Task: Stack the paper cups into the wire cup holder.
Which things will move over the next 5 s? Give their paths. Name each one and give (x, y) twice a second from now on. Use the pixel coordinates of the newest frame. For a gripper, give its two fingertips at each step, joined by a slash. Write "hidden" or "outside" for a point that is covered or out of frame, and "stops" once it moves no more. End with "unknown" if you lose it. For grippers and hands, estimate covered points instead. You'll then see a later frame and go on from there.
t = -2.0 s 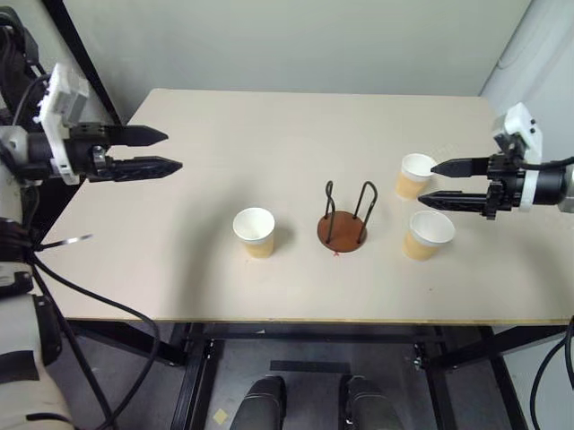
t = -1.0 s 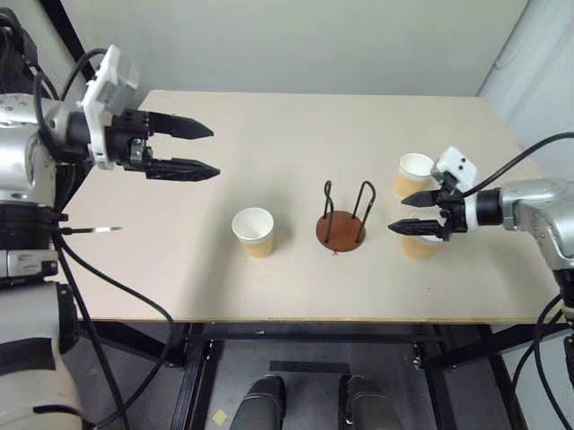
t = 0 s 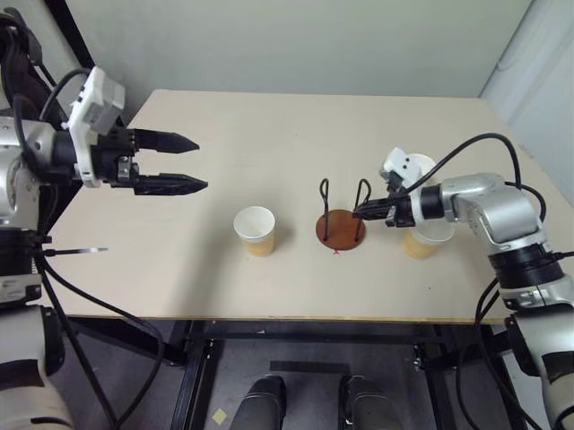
wire cup holder with wooden base: (342, 219) (332, 234) (324, 243) (323, 243) (321, 243) (321, 244) (321, 244) (321, 244) (319, 244) stops
tan and white paper cup: (415, 176) (414, 176) (413, 176) (412, 176) (410, 176) (412, 176) (412, 176) (413, 176) (388, 176) (357, 176) (321, 196)
left gripper: (200, 148)/(208, 185) (197, 169)/(202, 207) (195, 180)/(200, 219) (199, 176)/(204, 215) (205, 161)/(211, 201) (207, 156)/(213, 195) (205, 158)/(211, 197) (204, 155)/(208, 196) (207, 158)/(211, 199) (212, 161)/(215, 202) (215, 161)/(218, 202)
right gripper: (353, 211)/(352, 215) (344, 225)/(343, 228) (341, 232)/(339, 239) (363, 226)/(362, 252) (392, 164)/(383, 202) (400, 152)/(388, 186) (402, 171)/(401, 199) (405, 177)/(404, 186) (389, 180)/(386, 189) (368, 181)/(365, 194) (335, 203)/(334, 213)

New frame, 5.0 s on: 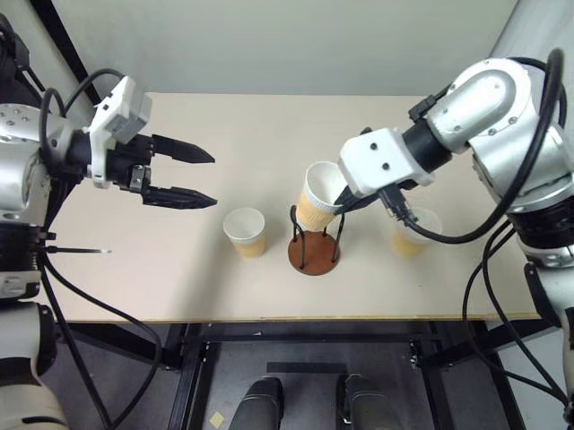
wire cup holder with wooden base: (316, 243) (316, 243) (316, 243) (316, 243) (316, 243) (316, 243) (317, 243) (317, 243) (320, 243) (321, 243) (328, 243)
tan and white paper cup: (321, 196) (322, 200) (317, 226) (316, 232) (316, 232) (316, 232) (317, 232) (318, 232) (321, 232) (322, 232) (330, 232)
tan and white paper cup: (246, 232) (246, 232) (246, 232) (246, 232) (246, 232) (246, 231) (246, 227) (246, 223) (249, 202) (289, 156) (332, 156)
tan and white paper cup: (417, 233) (417, 233) (418, 233) (418, 233) (418, 233) (418, 233) (419, 233) (420, 233) (423, 233) (425, 234) (433, 236)
left gripper: (215, 161)/(218, 202) (215, 161)/(218, 202) (216, 163)/(219, 205) (211, 199)/(204, 245) (219, 212)/(207, 256) (240, 212)/(227, 250) (240, 219)/(234, 244) (240, 226)/(241, 238) (240, 206)/(244, 216) (276, 156)/(283, 172) (320, 153)/(325, 170)
right gripper: (335, 203)/(334, 213) (335, 208)/(334, 218) (306, 182)/(321, 225) (323, 157)/(334, 209) (343, 160)/(356, 213) (349, 159)/(361, 212) (352, 159)/(363, 211) (356, 158)/(365, 209) (372, 153)/(377, 197) (382, 163)/(385, 205) (407, 152)/(401, 201)

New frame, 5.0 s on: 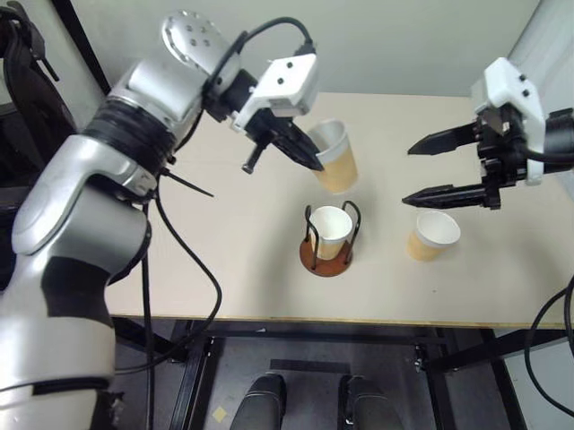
wire cup holder with wooden base: (328, 243) (334, 243) (340, 243) (343, 243) (343, 243) (344, 243) (343, 244) (341, 243) (334, 241) (332, 241) (329, 243)
tan and white paper cup: (330, 232) (336, 232) (342, 232) (344, 233) (344, 233) (348, 233) (347, 234) (344, 232) (338, 231) (335, 231) (332, 233)
tan and white paper cup: (332, 156) (341, 180) (342, 187) (342, 197) (345, 205) (349, 227) (348, 228) (345, 226) (339, 225) (336, 225) (333, 227)
tan and white paper cup: (433, 236) (438, 236) (444, 238) (450, 240) (454, 241) (457, 242) (457, 242) (452, 240) (445, 237) (439, 209) (393, 128)
left gripper: (320, 153)/(325, 170) (330, 176)/(333, 192) (330, 185)/(332, 200) (330, 194)/(331, 209) (335, 203)/(334, 218) (383, 176)/(355, 219) (292, 94)/(289, 142) (253, 107)/(253, 153) (245, 111)/(247, 157) (241, 115)/(245, 160) (234, 124)/(237, 169)
right gripper: (407, 152)/(401, 201) (425, 149)/(413, 199) (429, 146)/(414, 197) (433, 148)/(417, 198) (445, 149)/(428, 198) (448, 142)/(430, 193) (473, 183)/(459, 230) (464, 219)/(462, 257) (454, 230)/(451, 254) (447, 215)/(439, 229) (417, 131)/(396, 155)

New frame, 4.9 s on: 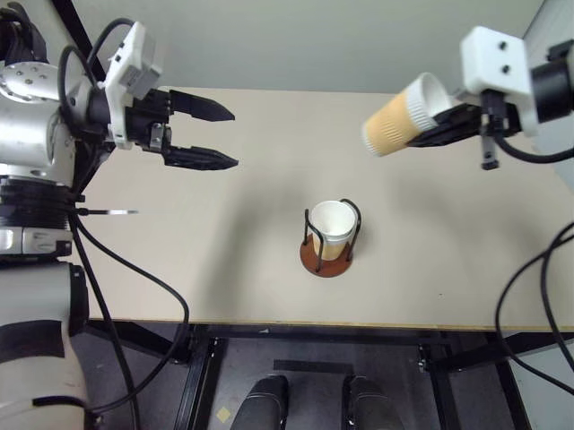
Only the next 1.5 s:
tan and white paper cup: (406, 116) (342, 176) (347, 198) (342, 199)
left gripper: (235, 118)/(239, 163) (231, 145)/(230, 191) (235, 158)/(231, 203) (237, 159)/(232, 203)
right gripper: (430, 119)/(406, 144) (362, 179)/(353, 200) (365, 201)/(357, 219) (361, 202)/(354, 218)

